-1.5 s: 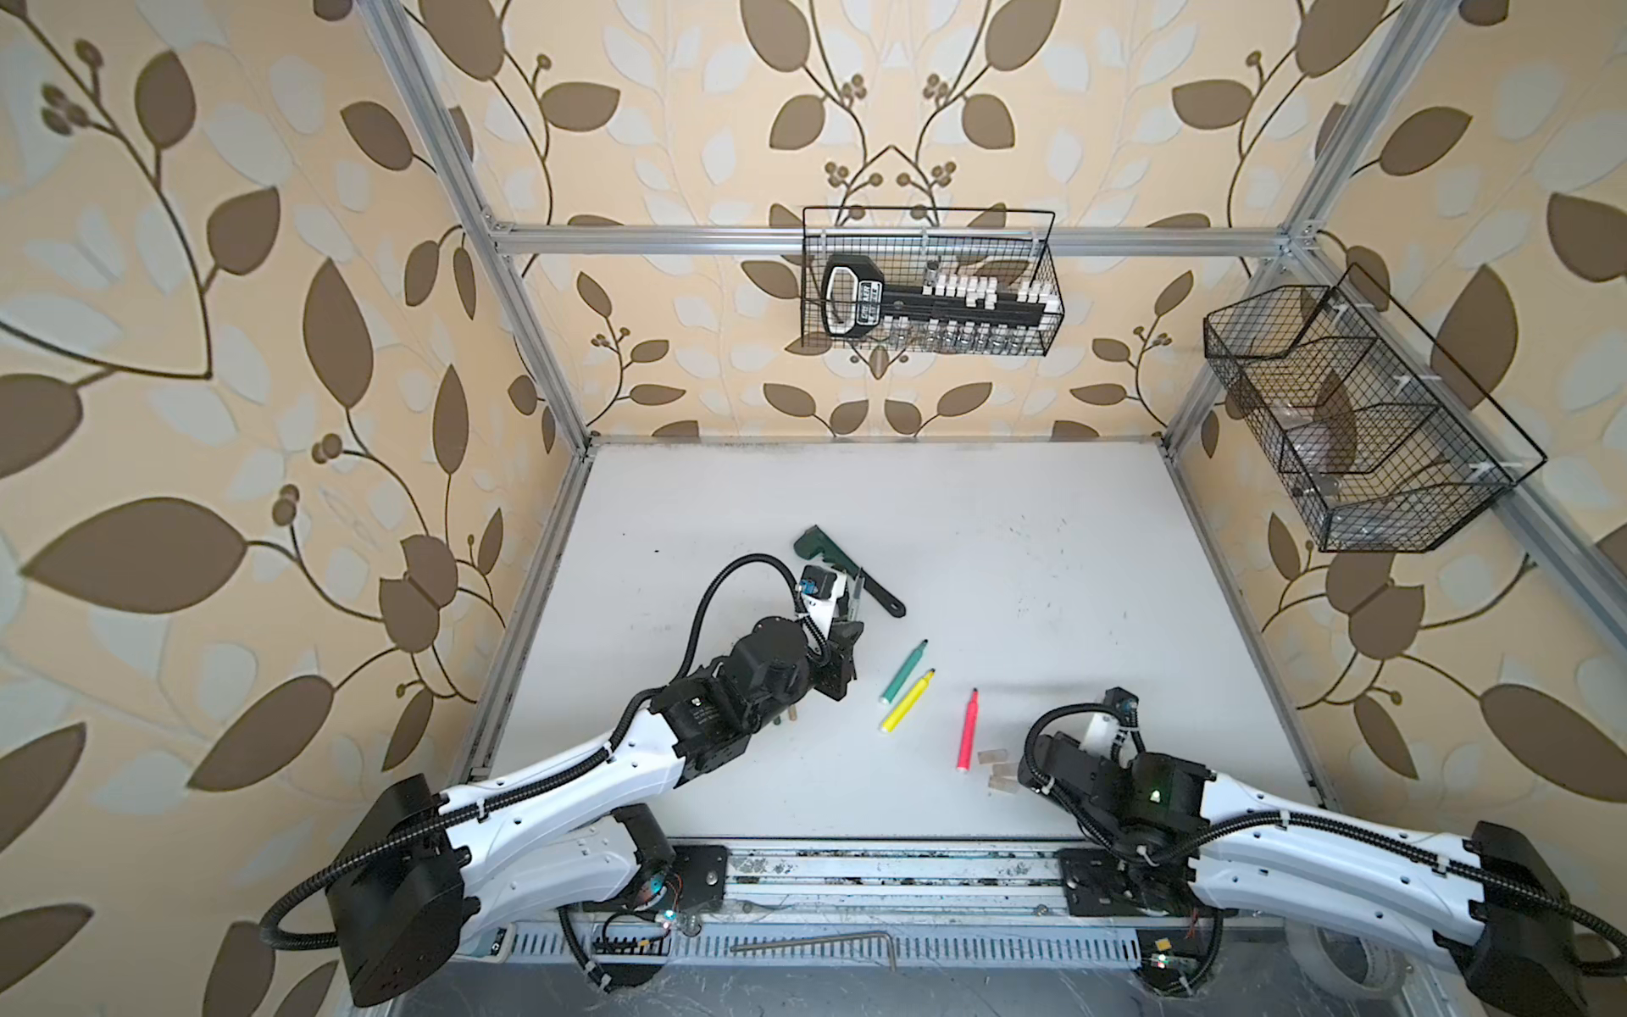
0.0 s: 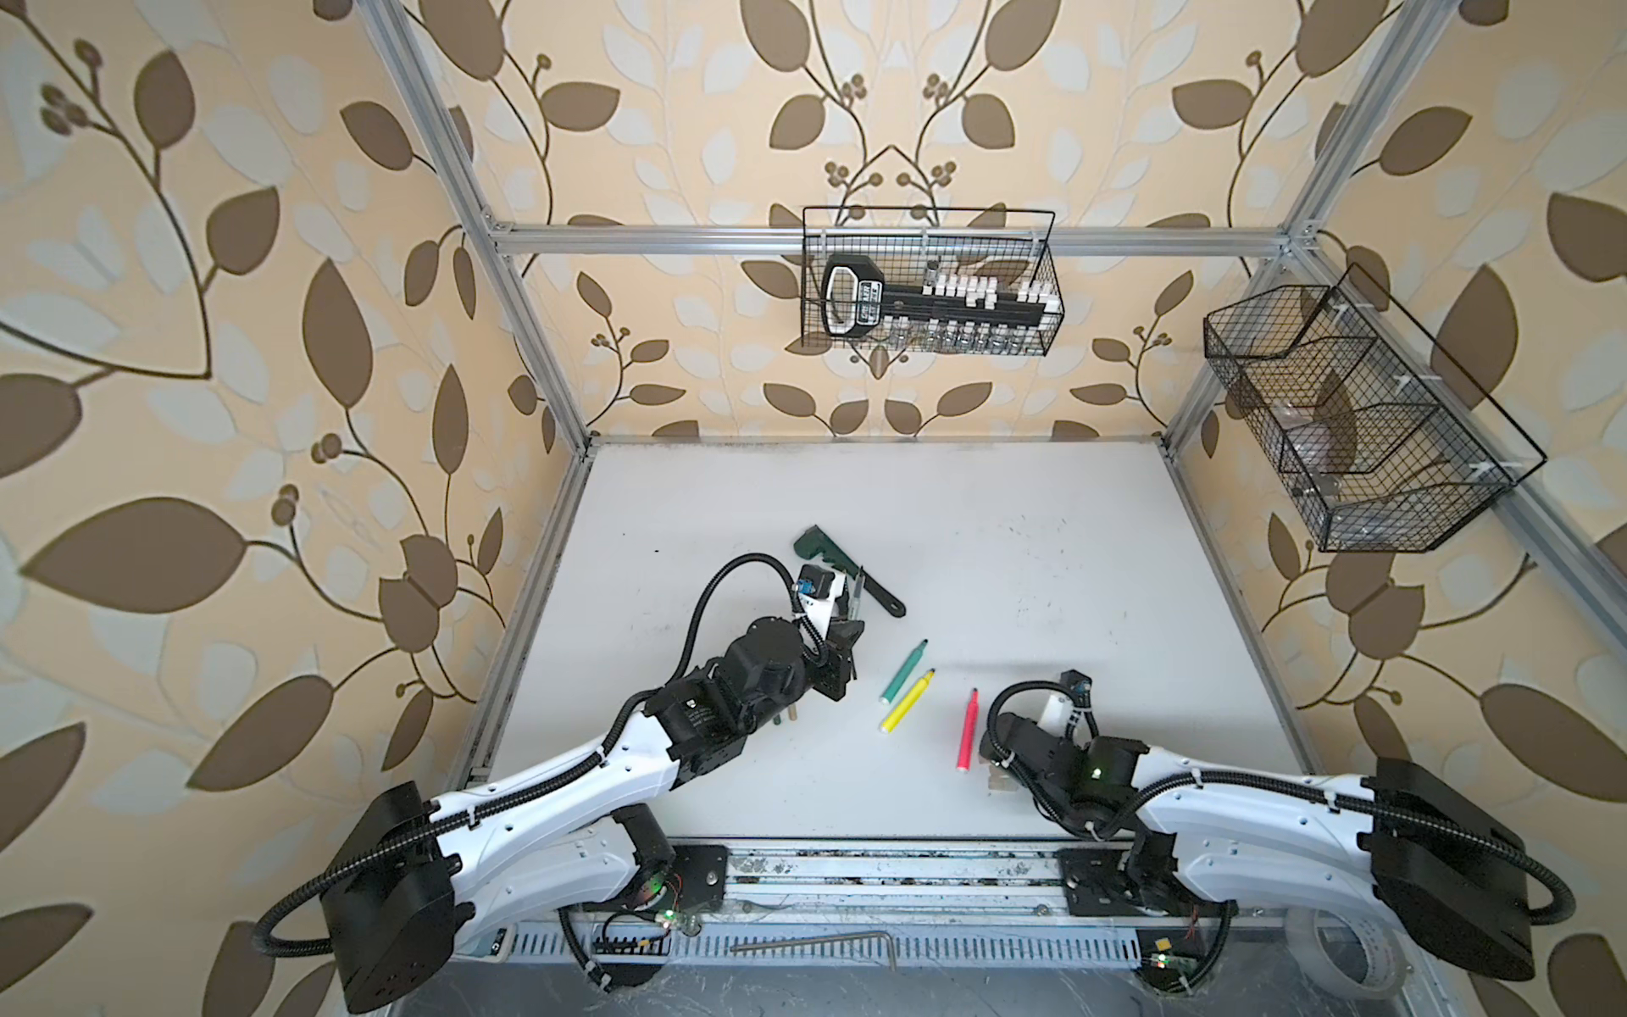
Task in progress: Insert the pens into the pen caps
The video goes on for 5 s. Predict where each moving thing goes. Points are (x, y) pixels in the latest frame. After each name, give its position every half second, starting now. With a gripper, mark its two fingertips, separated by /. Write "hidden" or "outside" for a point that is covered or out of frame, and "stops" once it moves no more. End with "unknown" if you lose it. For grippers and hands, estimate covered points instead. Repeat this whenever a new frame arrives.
pale green pen: (852, 613) (861, 618) (870, 623) stops
pale green pen cap: hidden hidden hidden (956, 633) (973, 569) (971, 559) (942, 576) (914, 579) (912, 567) (904, 558) (898, 560)
robot's left gripper: (856, 623)/(860, 625) (857, 624)/(861, 626) (868, 633)/(872, 635) (881, 640)/(885, 643) stops
robot's right gripper: (1019, 734)/(1026, 738) (1032, 738)/(1037, 740) (1039, 667)/(1043, 669) (953, 628)/(957, 628) (994, 528)/(997, 528) (968, 553)/(970, 552) (931, 575)/(934, 575) (909, 576)/(912, 575) (911, 558)/(914, 558) (904, 549)/(907, 549) (893, 553)/(895, 552)

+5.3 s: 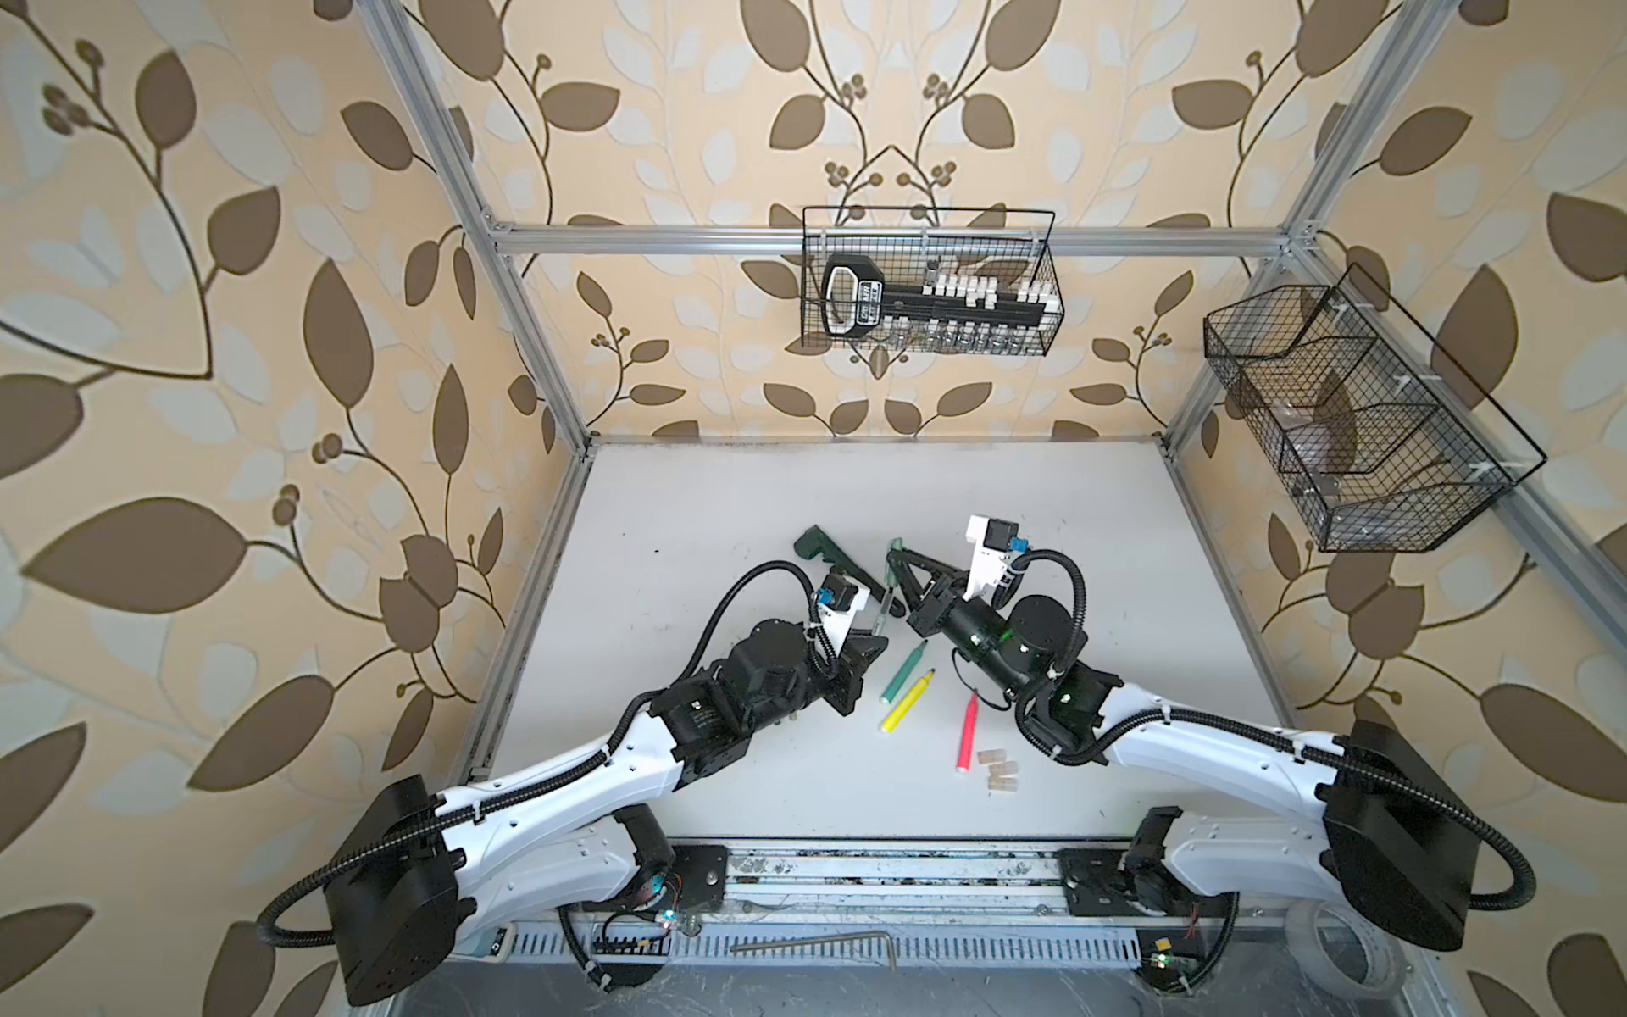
pale green pen: (880, 628) (872, 636) (863, 644) (877, 647) (893, 650) (895, 657) (896, 670) (900, 699) (892, 707) hidden hidden
pale green pen cap: (895, 562) (887, 586) (879, 610) (891, 617) (906, 620) (908, 630) (910, 646) (916, 679) (910, 692) hidden hidden
robot's left gripper: (880, 638)/(884, 641) (872, 645)/(876, 648) (865, 653)/(869, 656) (873, 649)/(877, 652) (894, 667)/(897, 670) (900, 674)/(904, 678) (896, 682)/(899, 686) (904, 706)/(906, 710) (885, 706)/(887, 711) (867, 600)/(871, 604) (824, 629)/(829, 630)
robot's right gripper: (892, 553)/(895, 553) (885, 581)/(888, 581) (876, 604)/(879, 604) (902, 609)/(924, 606) (918, 605)/(939, 601) (907, 605)/(910, 604) (909, 624)/(913, 624) (926, 661)/(930, 660) (911, 667)/(915, 667) (935, 679)/(955, 678) (1073, 553)/(1115, 567)

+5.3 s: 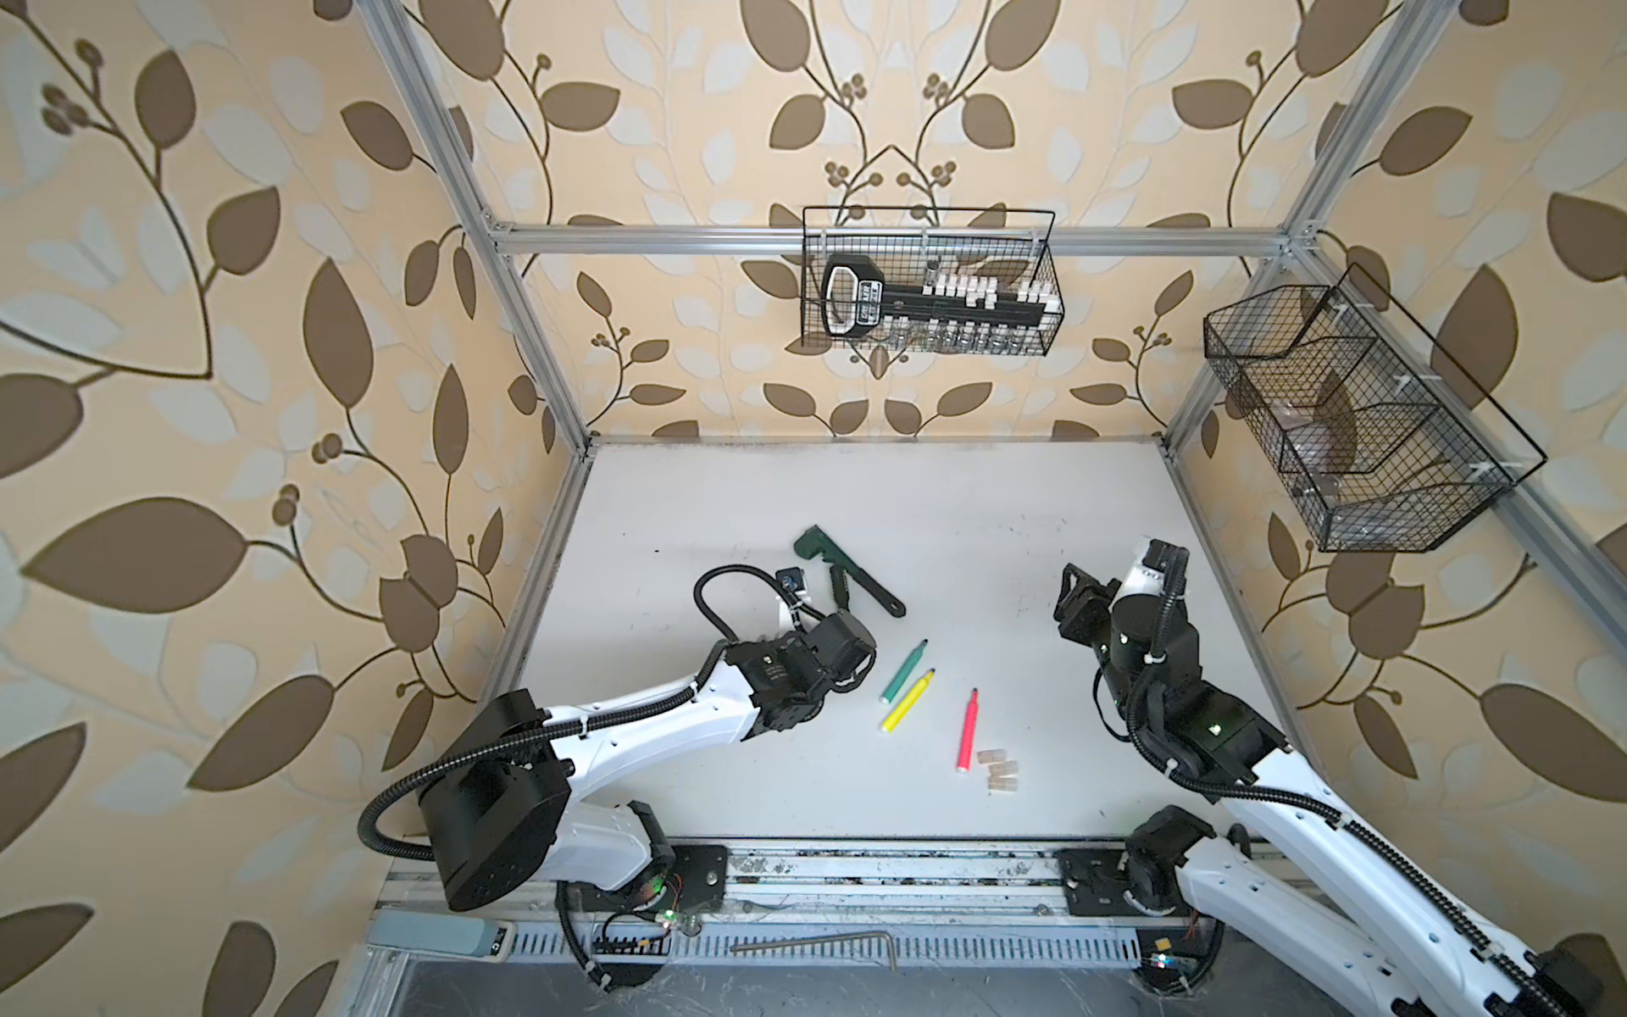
robot's left gripper: (811, 638)/(816, 637) (814, 657)/(819, 656) (813, 672)/(818, 671) (801, 680)/(806, 679) (800, 679)/(810, 677) (811, 669)/(827, 668) (886, 673)/(898, 677) (902, 684)/(916, 690) (902, 695)/(915, 701) (905, 704)/(916, 709) (913, 708)/(920, 711)

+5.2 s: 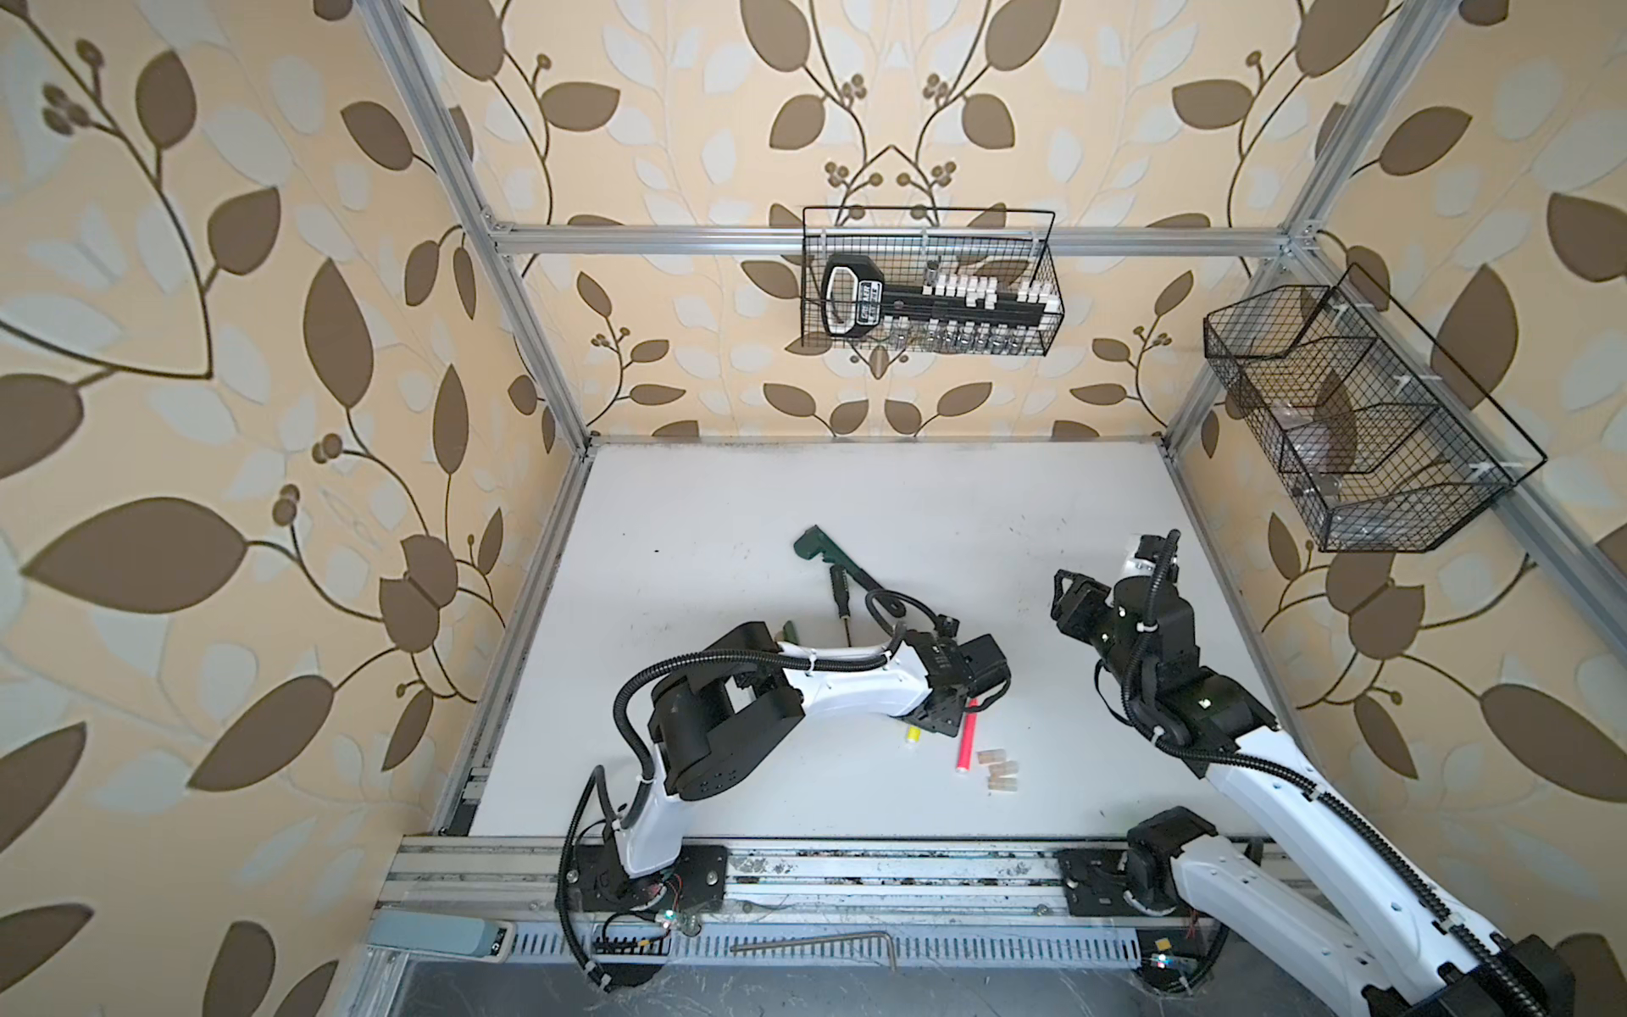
yellow highlighter: (923, 707) (916, 706) (910, 672) (905, 656) (905, 656) (909, 650) (911, 649) (902, 655) (887, 658) stops
robot's left gripper: (919, 708)/(926, 711) (914, 701)/(921, 703) (907, 671)/(914, 674) (906, 659)/(913, 662) (906, 662)/(913, 665) (901, 663)/(926, 674) (903, 661)/(925, 672) (910, 661)/(919, 665) (889, 657)/(898, 661) stops
robot's right gripper: (1060, 574)/(1095, 590) (1037, 585)/(1066, 597) (959, 609)/(979, 610) (908, 638)/(928, 633) (902, 637)/(907, 637) (911, 624)/(915, 624) (901, 633)/(905, 632) (906, 635)/(919, 632) (986, 642)/(1004, 643) (1012, 742)/(1014, 742) (1008, 754)/(1010, 754)

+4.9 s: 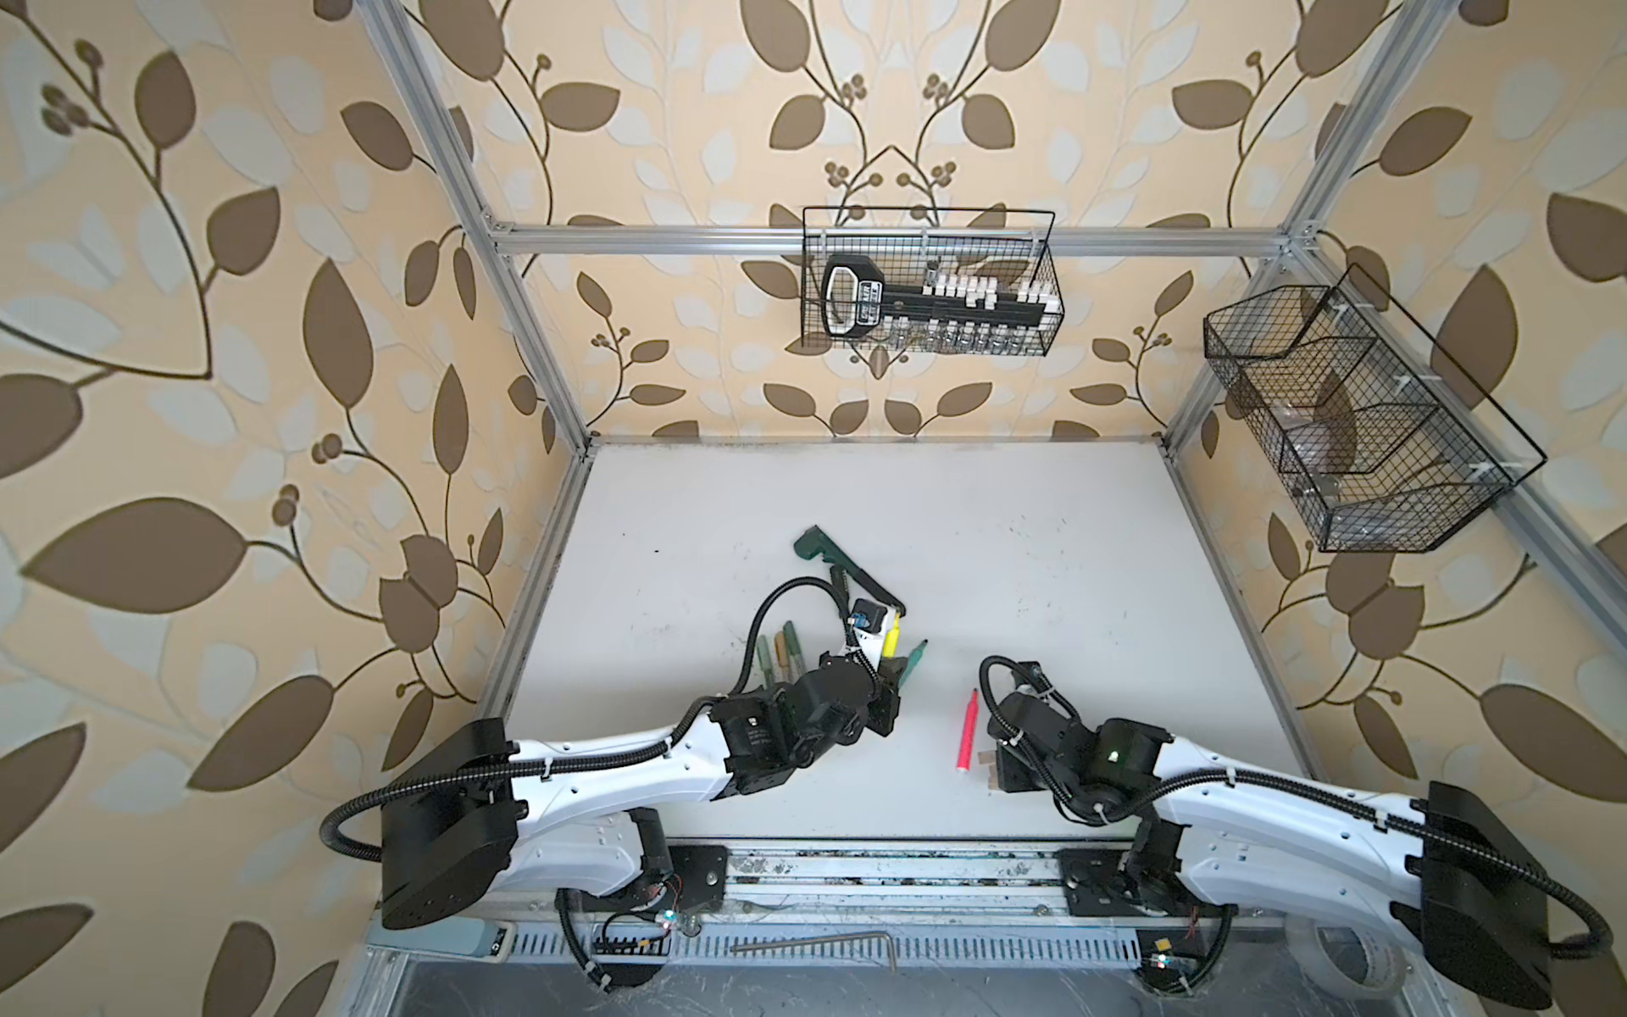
yellow highlighter: (887, 656) (887, 656) (887, 656) (887, 656) (888, 656) (890, 656) (891, 657) (893, 662) (905, 673) (914, 679) (917, 681)
translucent pen cap: (991, 755) hidden hidden hidden hidden hidden hidden hidden hidden (974, 645) (946, 633)
robot's left gripper: (895, 657)/(903, 662) (895, 657)/(903, 662) (895, 657)/(903, 662) (895, 657)/(904, 661) (895, 657)/(904, 661) (897, 659)/(905, 663) (896, 660)/(905, 665) (903, 666)/(911, 670) (920, 683)/(927, 689) (933, 692)/(940, 699) (934, 694)/(940, 701)
robot's right gripper: (1009, 753)/(1011, 752) (1002, 751)/(1004, 751) (988, 743)/(994, 743) (981, 743)/(999, 740) (972, 749)/(988, 746) (969, 750)/(985, 747) (971, 752)/(984, 750) (982, 732)/(992, 732) (994, 671)/(1000, 672) (963, 629)/(968, 631) (939, 621)/(943, 621)

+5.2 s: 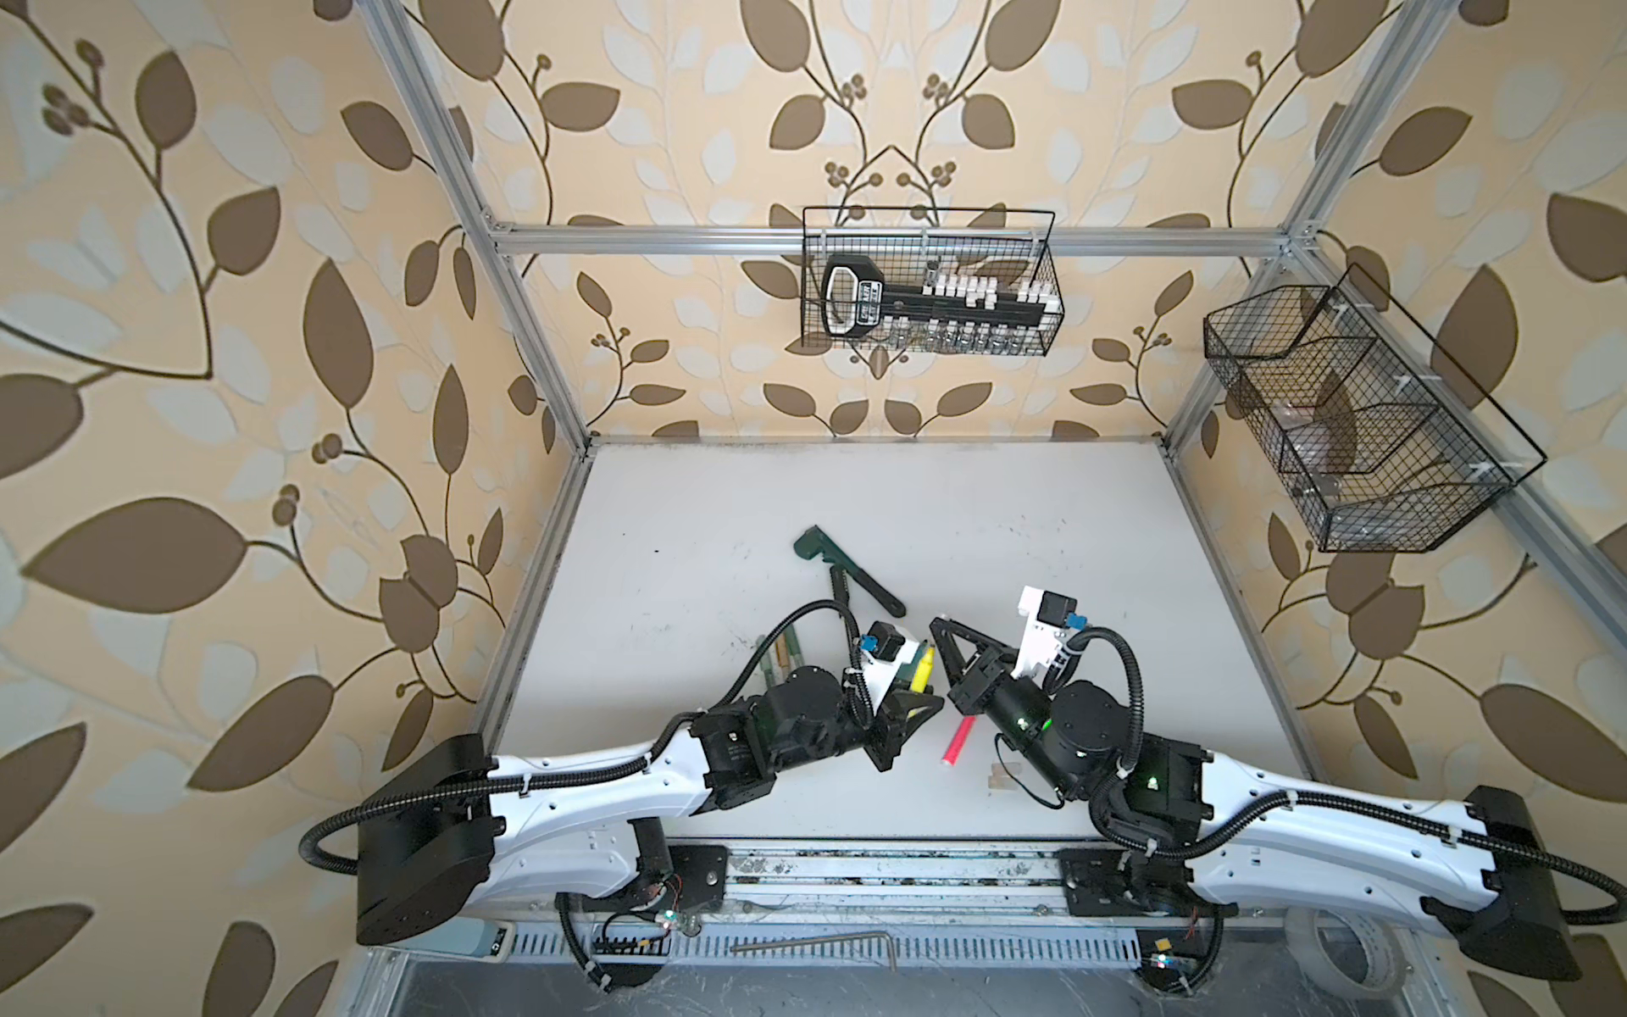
yellow highlighter: (918, 681) (911, 689) (906, 696) (902, 691) (902, 690) (906, 694) (908, 694) (903, 703) (893, 714) (883, 713) (877, 707)
translucent pen cap: (936, 628) (928, 642) (920, 657) (915, 658) (915, 658) (918, 661) (919, 661) (917, 673) (910, 691) stops
robot's left gripper: (934, 694)/(940, 701) (932, 690)/(938, 697) (920, 702)/(926, 709) (918, 691)/(925, 698) (922, 696)/(928, 703) (924, 701)/(930, 708) (925, 702)/(931, 709) (922, 703)/(928, 710) (901, 721)/(907, 729) (897, 699)/(902, 708) (890, 697)/(896, 706)
robot's right gripper: (936, 622)/(940, 623) (930, 634)/(935, 634) (918, 654)/(923, 654) (920, 671)/(939, 667) (943, 647)/(964, 643) (911, 622)/(932, 619) (910, 624)/(925, 623) (910, 631)/(915, 631) (903, 661)/(908, 661) stops

